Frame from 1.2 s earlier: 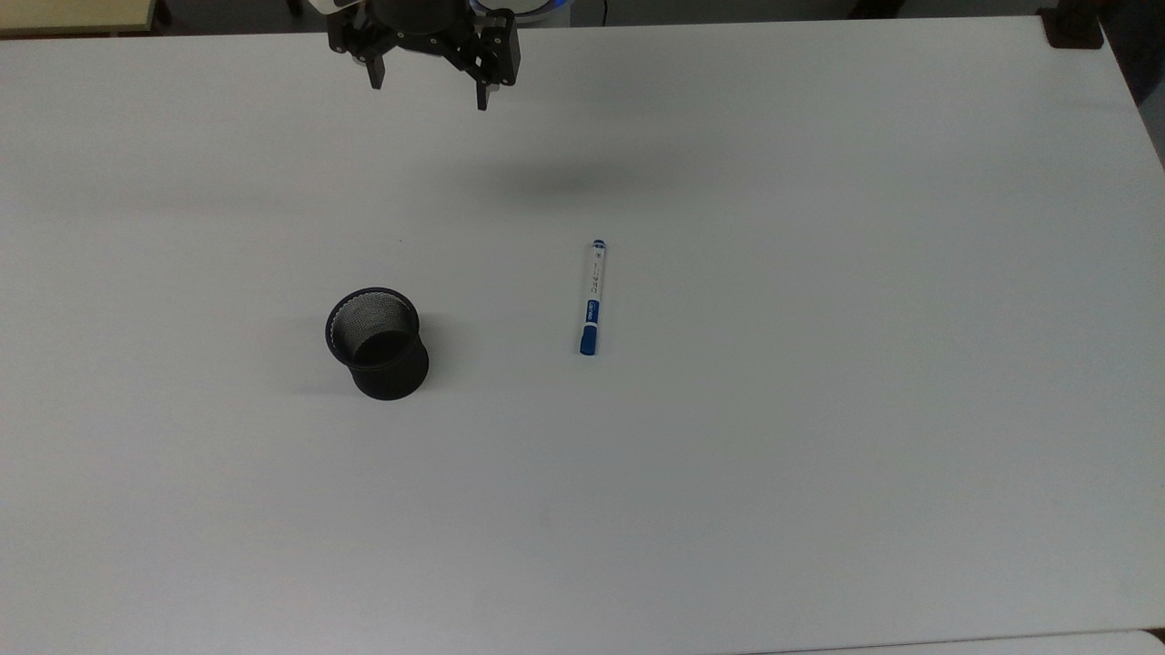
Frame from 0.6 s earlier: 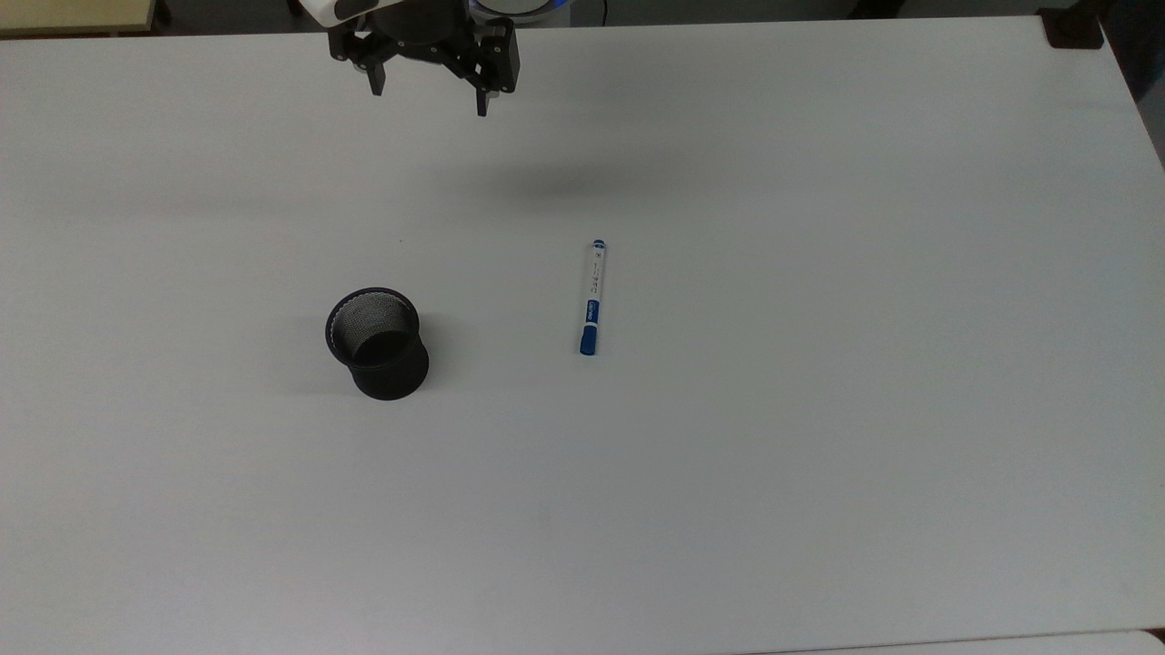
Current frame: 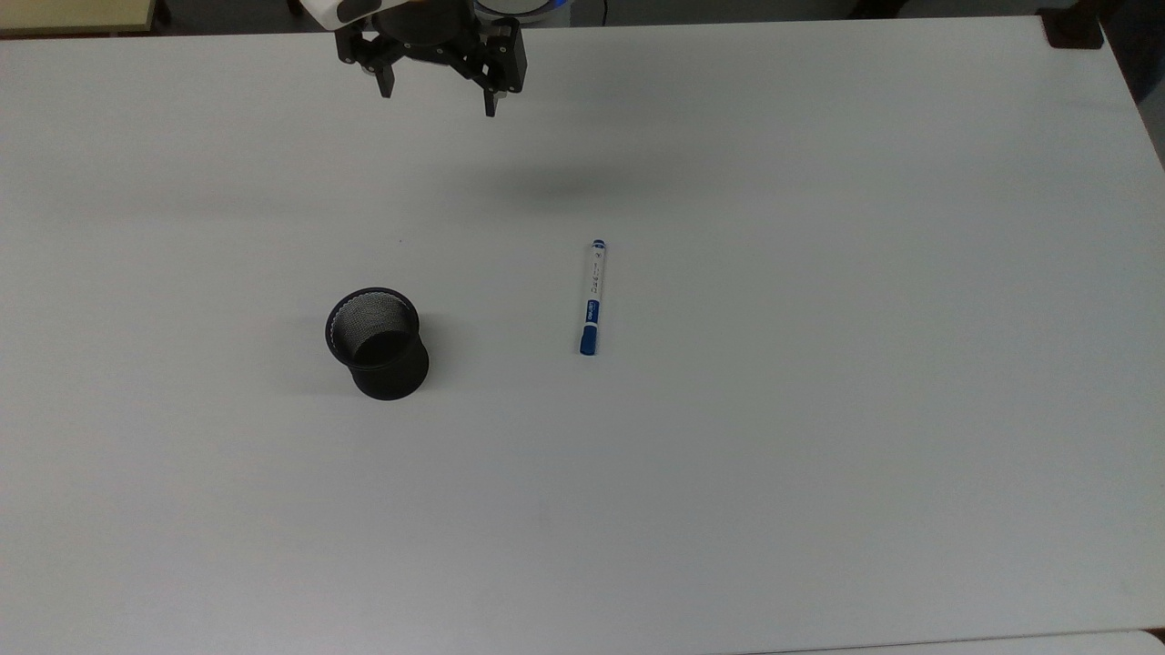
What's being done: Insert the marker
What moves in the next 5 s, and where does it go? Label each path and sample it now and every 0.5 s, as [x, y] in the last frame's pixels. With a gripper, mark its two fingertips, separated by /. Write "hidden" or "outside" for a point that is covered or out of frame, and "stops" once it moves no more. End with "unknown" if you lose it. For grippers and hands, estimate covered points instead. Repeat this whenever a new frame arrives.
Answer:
blue and white marker: [593, 298] [593, 298] [593, 298] [593, 298] [593, 298] [591, 298] [582, 299] [581, 305] [483, 273] [348, 292] [310, 317]
gripper: [393, 92]/[487, 107] [397, 108]/[490, 119] [449, 198]/[538, 203] [494, 260]/[578, 268] [541, 300]/[613, 310] [560, 323]/[600, 330] [572, 332]/[587, 335] [571, 340]/[587, 343] [479, 286]/[498, 288] [323, 303]/[343, 308] [295, 340]/[313, 344]

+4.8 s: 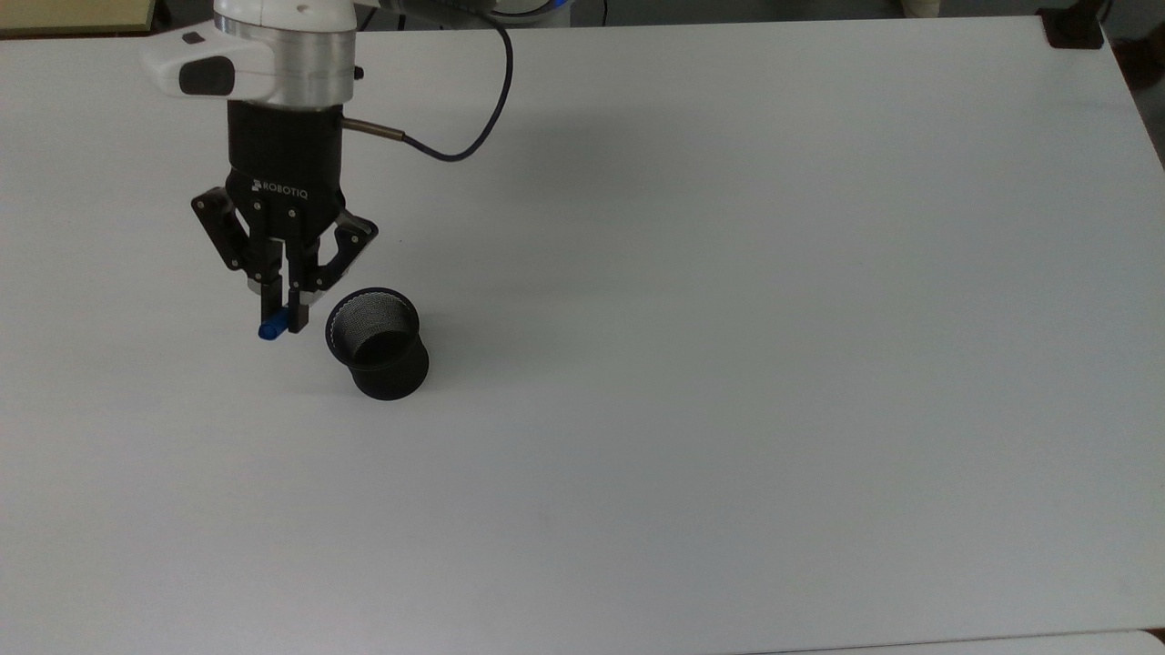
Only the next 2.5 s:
blue and white marker: [295, 306] [330, 332] [362, 346] [374, 351] stops
gripper: [278, 319]/[297, 324] [317, 356]/[336, 360] [323, 372]/[346, 376] [286, 332]/[373, 355] [358, 218]/[450, 243] [394, 110]/[490, 125]

